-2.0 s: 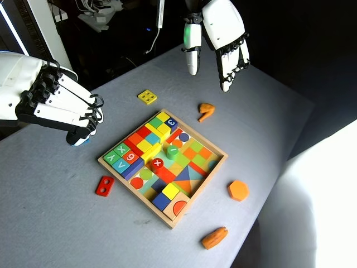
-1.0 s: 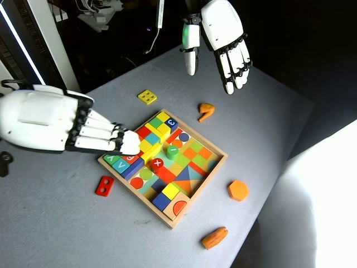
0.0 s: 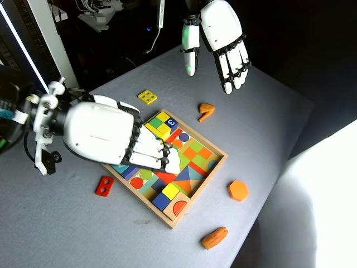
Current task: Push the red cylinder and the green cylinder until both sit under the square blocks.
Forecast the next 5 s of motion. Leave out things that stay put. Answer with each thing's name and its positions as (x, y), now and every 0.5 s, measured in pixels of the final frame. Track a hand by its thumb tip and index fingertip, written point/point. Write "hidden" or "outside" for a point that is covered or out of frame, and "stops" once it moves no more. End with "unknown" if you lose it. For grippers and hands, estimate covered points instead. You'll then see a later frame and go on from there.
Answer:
left robot hand: (139, 119)/(175, 154) (146, 130)/(176, 166) (148, 132)/(175, 165) (144, 135)/(171, 166) (131, 138)/(155, 170) (126, 137)/(151, 170) (128, 136)/(153, 169) (124, 142)/(148, 176) (123, 139)/(147, 171) (123, 140)/(147, 173) (122, 143)/(146, 177)

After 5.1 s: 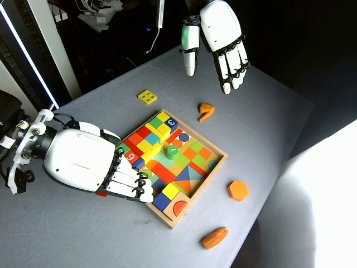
left robot hand: (122, 143)/(146, 178) (123, 144)/(146, 178) (123, 145)/(146, 179) (135, 138)/(161, 170) (153, 128)/(183, 157) (161, 123)/(191, 150) (162, 124)/(191, 150) (157, 129)/(185, 157) (147, 133)/(175, 162) (138, 136)/(165, 164) (134, 137)/(161, 165)

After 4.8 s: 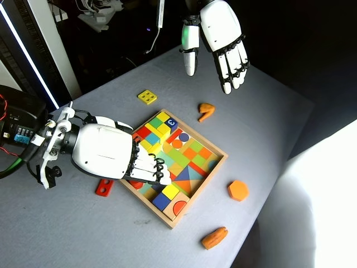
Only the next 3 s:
left robot hand: (135, 136)/(162, 165) (132, 137)/(159, 165) (129, 138)/(156, 167) (129, 136)/(156, 165) (123, 131)/(153, 163) (110, 122)/(142, 160) (102, 116)/(136, 159)

